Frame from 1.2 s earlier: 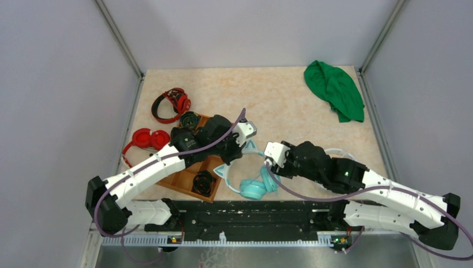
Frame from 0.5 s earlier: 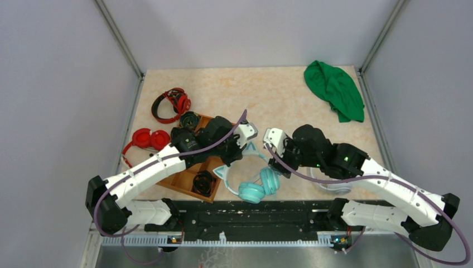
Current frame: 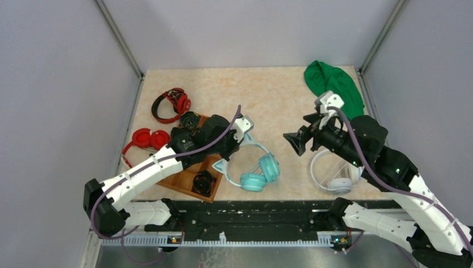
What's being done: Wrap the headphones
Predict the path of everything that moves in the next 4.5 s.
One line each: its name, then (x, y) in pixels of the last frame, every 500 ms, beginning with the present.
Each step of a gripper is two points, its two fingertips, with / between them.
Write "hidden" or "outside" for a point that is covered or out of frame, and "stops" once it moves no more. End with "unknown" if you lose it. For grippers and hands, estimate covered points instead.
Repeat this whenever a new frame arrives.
teal cat-ear headphones: (248, 165) (255, 145) (259, 140) (252, 126) (233, 86) (220, 84) (213, 81) stops
robot's left gripper: (238, 148)/(238, 148) (238, 132)/(238, 132) (239, 131)/(239, 131) (233, 123)/(233, 123) (212, 89)/(212, 89) (201, 89)/(201, 89) (196, 89)/(199, 88) (191, 87)/(203, 79) (211, 76)/(230, 75) (222, 144)/(239, 149)
robot's right gripper: (283, 133)/(302, 117) (301, 117)/(326, 114) (301, 133)/(321, 136) (306, 134)/(327, 139) (306, 139)/(327, 144) (307, 144)/(328, 149) (304, 147)/(325, 152) (307, 144)/(329, 150) (316, 133)/(339, 140) (324, 129)/(348, 137)

